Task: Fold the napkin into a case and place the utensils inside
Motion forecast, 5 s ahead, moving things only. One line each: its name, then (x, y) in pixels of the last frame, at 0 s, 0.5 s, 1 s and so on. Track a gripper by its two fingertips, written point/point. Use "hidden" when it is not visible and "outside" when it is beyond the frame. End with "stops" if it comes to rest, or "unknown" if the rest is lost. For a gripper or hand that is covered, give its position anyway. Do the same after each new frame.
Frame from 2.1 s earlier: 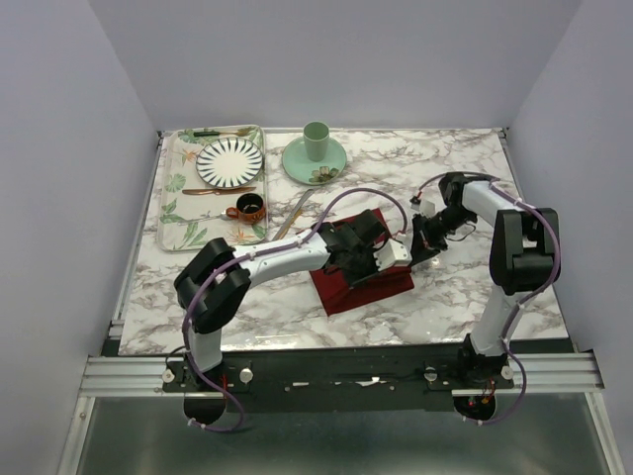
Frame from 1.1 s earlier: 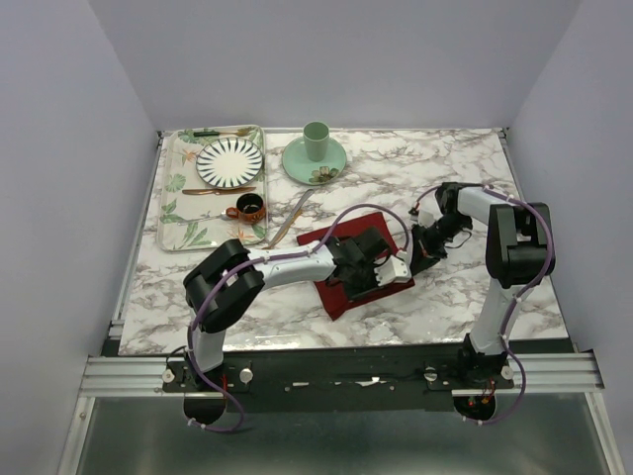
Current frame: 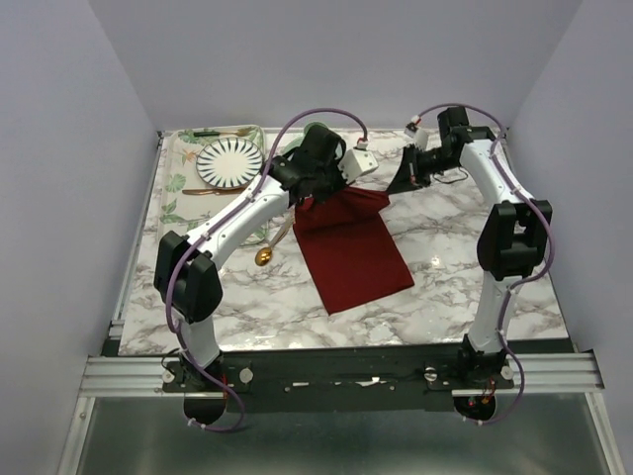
dark red napkin: (350, 247) (349, 249) (354, 259) (355, 260) (355, 260) (355, 260) (355, 260) (355, 260) (356, 261) stops
robot's left gripper: (331, 188)/(331, 188) (327, 193)/(327, 193) (340, 266)/(340, 266) (352, 279)/(352, 279) (354, 290)/(354, 290) (351, 294)/(353, 300) (349, 294)/(353, 303) (348, 295)/(351, 304) (346, 293)/(350, 302) (330, 246)/(342, 261) (313, 192)/(332, 210)
robot's right gripper: (386, 193)/(386, 193) (378, 198)/(378, 198) (392, 245)/(392, 245) (400, 251)/(400, 251) (409, 272)/(409, 272) (408, 272)/(408, 272) (408, 271)/(408, 271) (409, 270)/(409, 270) (410, 278)/(410, 278) (413, 280)/(413, 280) (405, 241)/(422, 235)

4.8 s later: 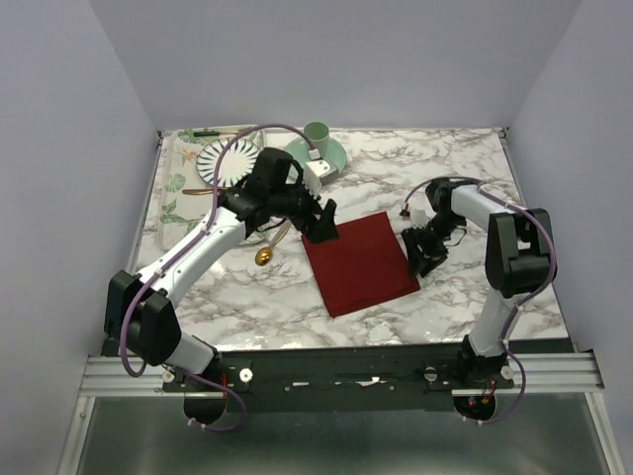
dark red napkin: (360, 263) (360, 263) (360, 263) (360, 264) (362, 267) (361, 271) (358, 273) stops
robot's left gripper: (322, 214)/(339, 235) (327, 166)/(344, 175) (343, 219)/(356, 213) (341, 234)/(354, 224) (337, 241)/(348, 231) (334, 249)/(343, 239) (334, 251)/(344, 241) (333, 253)/(344, 245) (326, 253)/(337, 245) stops
robot's right gripper: (410, 277)/(421, 276) (383, 183)/(400, 178) (346, 207)/(359, 217) (345, 213)/(358, 227) (353, 213)/(365, 227) (355, 217)/(368, 231) (353, 214)/(366, 226) (345, 220)/(358, 233) (347, 222)/(361, 234) (358, 248)/(371, 260) (376, 251)/(386, 266)

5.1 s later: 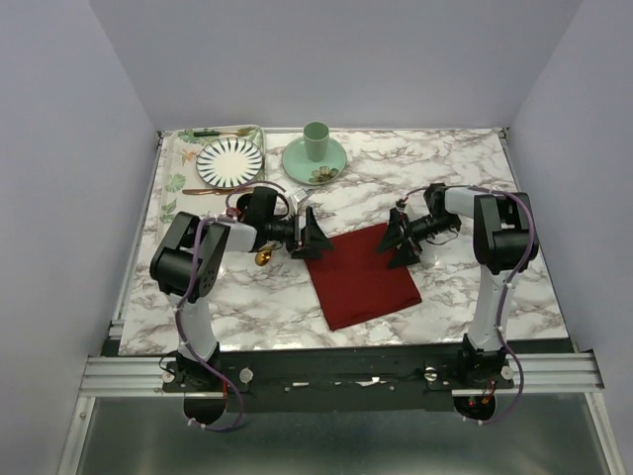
robot's left gripper: (322, 255)/(334, 248) (293, 218)/(312, 236) (307, 243)/(321, 264) (324, 241)/(338, 257) (330, 246)/(339, 260) (317, 266)/(323, 275) (313, 259)/(320, 278) (353, 318)/(349, 330) (358, 323)/(354, 333) (359, 326)/(357, 331) (361, 327)/(359, 331)
robot's right gripper: (377, 252)/(388, 266) (396, 260)/(414, 260) (392, 272)/(404, 275) (389, 288)/(401, 297) (401, 276)/(417, 277) (416, 279)/(419, 279) (408, 269)/(413, 267) (398, 254)/(411, 251) stops

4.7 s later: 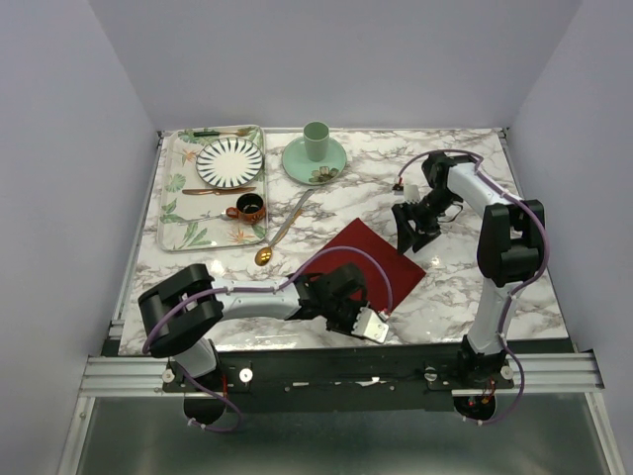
robot's left gripper: (360, 324)/(357, 333) (361, 328)/(361, 328) (366, 298)/(366, 298) (362, 243)/(362, 243) (354, 228)/(354, 228) (358, 227)/(358, 227) (359, 230)/(359, 230) (359, 227)/(359, 227) (333, 205)/(341, 216) (313, 248)/(320, 259) (314, 252)/(320, 261)
robot's right gripper: (399, 253)/(413, 252) (401, 253)/(416, 251) (403, 249)/(417, 247) (405, 244)/(419, 244) (404, 245)/(418, 245) (405, 250)/(416, 250) (407, 262)/(416, 263) (407, 263)/(416, 264) (406, 255)/(420, 255) (404, 268)/(416, 269) (404, 278)/(414, 280)

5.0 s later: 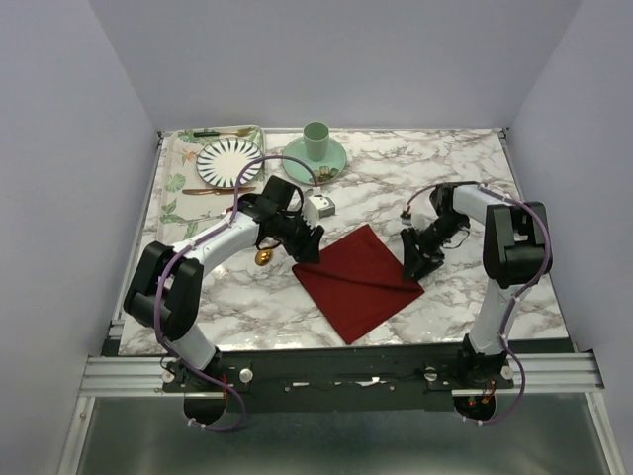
robot's left gripper: (314, 252)/(320, 261) (316, 248)/(322, 256) (315, 246)/(321, 254) (315, 245)/(321, 253) (314, 245)/(321, 253) (314, 245)/(320, 253) (312, 243)/(322, 254) (302, 178)/(323, 201) (314, 232)/(332, 244) (335, 264)/(349, 259) (339, 266)/(352, 260)
robot's right gripper: (404, 278)/(414, 280) (389, 227)/(395, 227) (367, 235)/(373, 234) (365, 237)/(370, 236) (365, 237)/(366, 237) (364, 230)/(364, 230) (363, 231)/(368, 230) (367, 186)/(389, 169) (353, 230)/(365, 222) (349, 264)/(357, 269) (347, 269)/(354, 278)

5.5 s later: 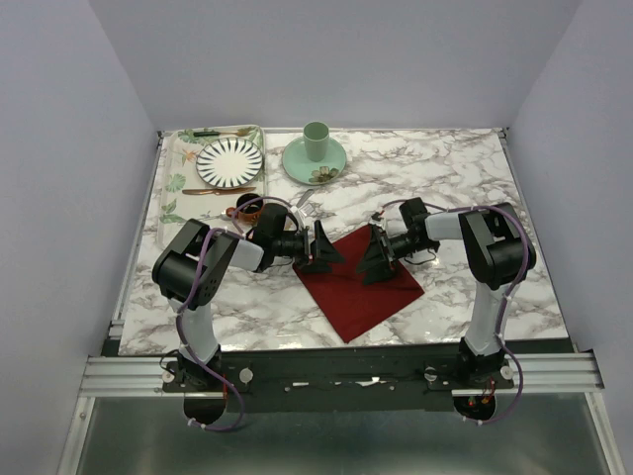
dark red napkin: (358, 282) (358, 279) (357, 277) (357, 274) (356, 265) stops
robot's left gripper: (330, 268)/(344, 260) (327, 266)/(340, 257) (329, 258)/(342, 251) (327, 256)/(342, 249) (335, 250)/(349, 246) (335, 255)/(349, 248) (335, 254)/(348, 248) (355, 255)/(368, 254) (349, 261)/(363, 256) (322, 255)/(334, 248) (327, 211)/(342, 219)
robot's right gripper: (356, 271)/(363, 282) (382, 261)/(385, 276) (380, 264)/(386, 277) (372, 264)/(385, 276) (372, 257)/(381, 269) (381, 253)/(386, 270) (384, 262)/(393, 275) (371, 253)/(381, 264) (366, 254)/(380, 268) (368, 255)/(381, 270) (372, 251)/(384, 258)

